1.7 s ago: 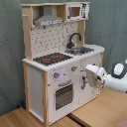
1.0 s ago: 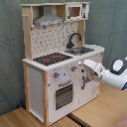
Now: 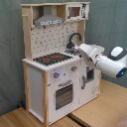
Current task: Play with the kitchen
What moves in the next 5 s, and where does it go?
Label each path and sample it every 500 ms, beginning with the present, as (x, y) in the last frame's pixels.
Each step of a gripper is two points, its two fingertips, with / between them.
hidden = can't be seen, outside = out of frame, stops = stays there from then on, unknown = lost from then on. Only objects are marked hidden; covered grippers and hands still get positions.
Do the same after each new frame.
gripper: (76, 48)/(79, 55) (77, 43)/(80, 51) (77, 34)/(81, 44) (79, 26)/(82, 38) (80, 23)/(83, 35) (81, 20)/(83, 33) (82, 21)/(83, 33) (83, 23)/(83, 35) (86, 25)/(85, 36) (87, 28)/(86, 38) (88, 32)/(87, 40)

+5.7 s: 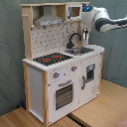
small steel pot: (79, 53) (79, 53) (79, 53) (79, 53) (79, 53) (79, 53) (79, 53) (78, 53) (77, 52) (78, 48) (77, 43)
gripper: (86, 38)/(85, 45) (85, 41)/(84, 48) (83, 43)/(82, 49) (82, 45)/(81, 50) (80, 47)/(79, 53) (79, 50)/(78, 55) (79, 52)/(78, 57) (78, 54)/(78, 56) (77, 56)/(77, 56) (76, 50)/(76, 50) (76, 46)/(76, 46)

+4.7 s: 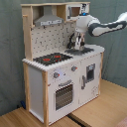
small steel pot: (78, 46) (76, 43) (72, 42) (69, 45) (66, 47) (64, 49) (61, 49) (59, 49) (56, 50) (54, 51) (52, 52)
gripper: (77, 48)/(77, 48) (75, 45)/(75, 45) (73, 45)/(73, 45) (71, 47)/(71, 47) (69, 50)/(69, 50) (67, 53)/(67, 53) (63, 52)/(63, 52) (61, 52)/(61, 52) (58, 53)/(58, 53) (56, 53)/(56, 53) (54, 54)/(54, 54)

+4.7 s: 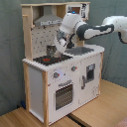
small steel pot: (53, 51) (52, 52) (50, 53) (49, 55) stops
gripper: (55, 53)/(55, 53) (54, 54)/(54, 54) (52, 56)/(52, 56) (50, 57)/(50, 57) (49, 57)/(49, 58) (47, 54)/(49, 59) (46, 48)/(49, 54) (48, 42)/(51, 49) (50, 38)/(53, 46) (52, 36)/(56, 45) (53, 34)/(58, 43)

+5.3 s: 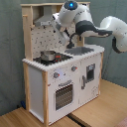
gripper: (55, 31)/(60, 41) (57, 29)/(62, 40) (58, 28)/(65, 39) (58, 29)/(65, 40) (58, 32)/(66, 42) (58, 34)/(66, 44) (59, 37)/(68, 45) (62, 42)/(71, 48) (65, 46)/(74, 51) (66, 49)/(74, 53) (65, 58)/(73, 60)

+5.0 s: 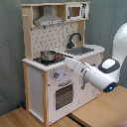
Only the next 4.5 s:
gripper: (65, 58)/(73, 60) (67, 65)/(73, 68) (68, 71)/(74, 73) (68, 73)/(73, 76) (68, 74)/(73, 78) (68, 74)/(72, 79) (65, 73)/(69, 78) (65, 73)/(68, 80) (66, 74)/(67, 83) (63, 73)/(64, 83)

